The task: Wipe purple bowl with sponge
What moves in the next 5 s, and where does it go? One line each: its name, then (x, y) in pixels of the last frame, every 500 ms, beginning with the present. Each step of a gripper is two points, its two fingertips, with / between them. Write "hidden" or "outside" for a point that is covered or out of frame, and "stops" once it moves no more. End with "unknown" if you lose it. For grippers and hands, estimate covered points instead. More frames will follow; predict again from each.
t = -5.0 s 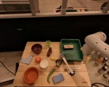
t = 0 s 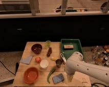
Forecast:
blue sponge: (58, 79) (58, 79) (58, 79) (58, 79) (58, 79) (58, 79) (58, 78) (59, 77) (59, 76) (59, 75) (60, 75)
robot's right gripper: (69, 82)/(64, 68) (66, 82)/(61, 69) (65, 83)/(61, 69) (64, 83)/(60, 70) (64, 83)/(59, 70) (63, 84)/(58, 71) (62, 85)/(57, 72) (60, 83)/(57, 75) (59, 79)/(59, 78) (61, 77)/(61, 76) (62, 74)/(61, 73)

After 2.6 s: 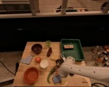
blue sponge: (58, 79) (58, 78) (59, 77) (59, 76) (59, 75) (59, 74) (58, 72) (57, 70) (57, 68) (56, 65) (55, 63)
robot's right gripper: (62, 84)/(58, 71) (62, 85)/(57, 72) (60, 82)/(57, 76) (60, 78)/(59, 78) (61, 76)/(61, 75) (62, 73)/(61, 73) (61, 71)/(61, 70) (60, 69)/(60, 68) (59, 66)/(58, 66) (57, 64)/(57, 63) (57, 62)/(56, 61)

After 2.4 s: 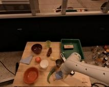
blue sponge: (60, 75) (59, 72) (58, 70) (57, 68) (56, 66) (55, 64) (54, 61) (53, 59) (52, 57) (51, 55) (50, 52)
robot's right gripper: (62, 74)/(61, 73) (62, 72)/(61, 71) (61, 69)/(60, 68) (59, 67)/(59, 66) (57, 65)/(57, 64) (57, 62)/(56, 61) (57, 60)/(56, 59) (55, 57)/(55, 56) (54, 55)/(54, 54) (53, 53)/(53, 52) (51, 51)/(51, 51)

